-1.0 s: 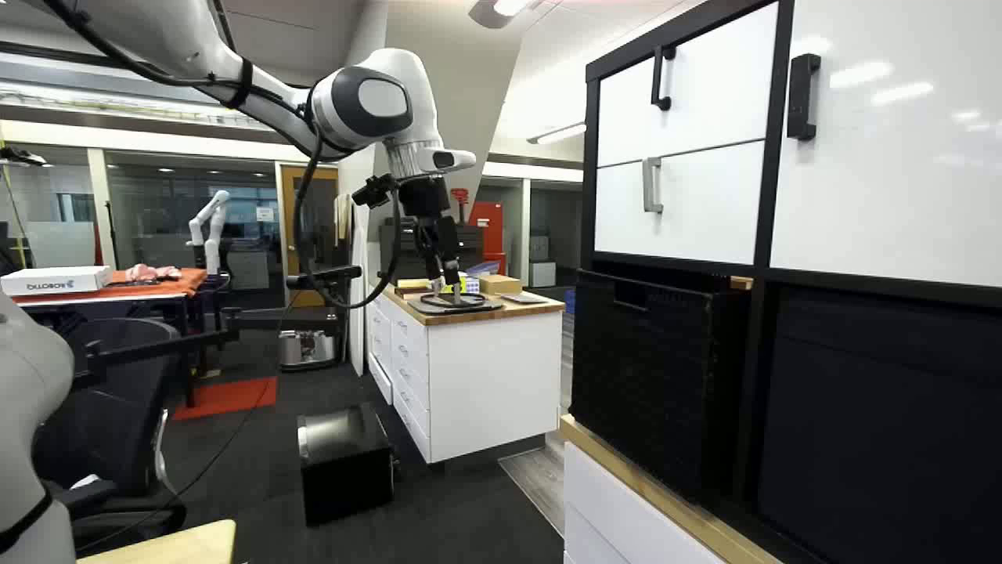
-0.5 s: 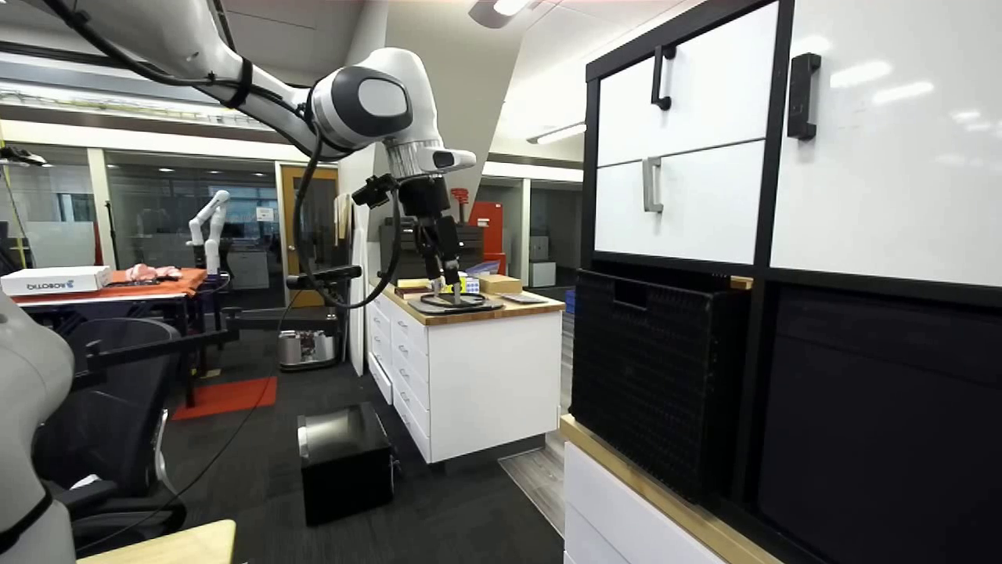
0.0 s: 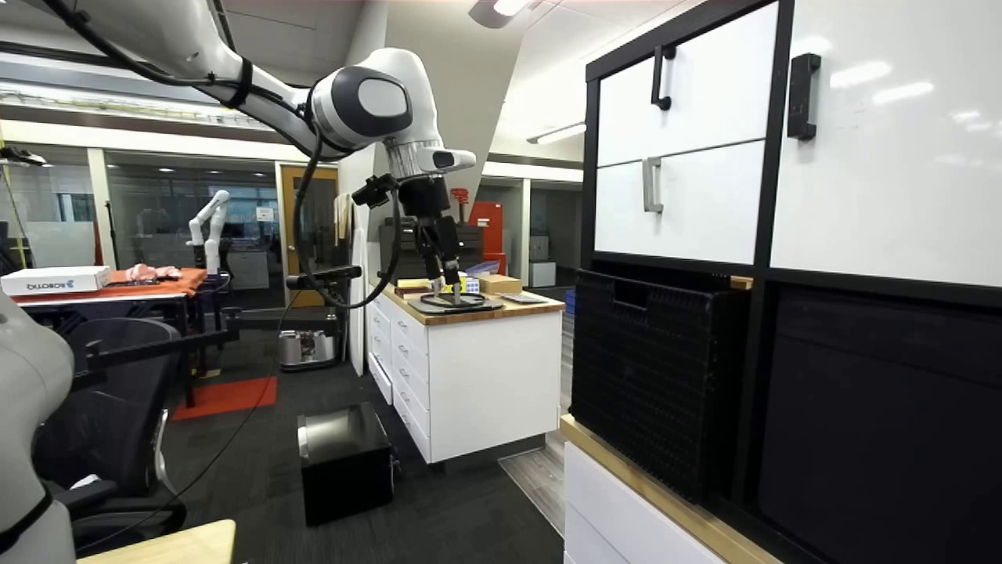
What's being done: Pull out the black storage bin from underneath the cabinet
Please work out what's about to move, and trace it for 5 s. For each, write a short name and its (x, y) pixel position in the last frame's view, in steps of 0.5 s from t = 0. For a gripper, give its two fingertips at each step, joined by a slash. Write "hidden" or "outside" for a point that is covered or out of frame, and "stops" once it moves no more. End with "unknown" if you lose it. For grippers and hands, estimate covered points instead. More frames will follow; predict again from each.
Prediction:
gripper: (454, 283)/(437, 278) (457, 284)/(438, 280) (490, 293)/(460, 291) (533, 288)/(489, 293) (541, 288)/(495, 296) (544, 282)/(498, 292) (561, 263)/(517, 281) (581, 263)/(540, 287) (600, 265)/(560, 293) (614, 268)/(577, 296) (615, 274)/(593, 292)

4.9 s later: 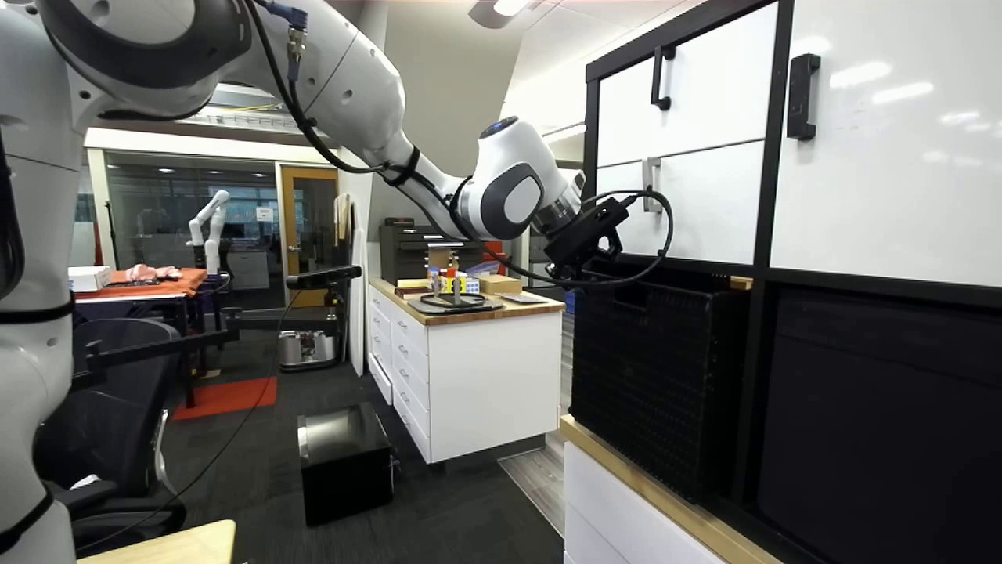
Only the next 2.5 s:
black woven storage bin: (676, 378) (677, 378) (669, 381) (655, 385) (641, 389) (632, 392)
gripper: (616, 274)/(589, 294) (608, 277)/(599, 284) (592, 279)/(589, 281) (558, 280)/(555, 282) (540, 255)/(522, 269) (546, 242)/(506, 266)

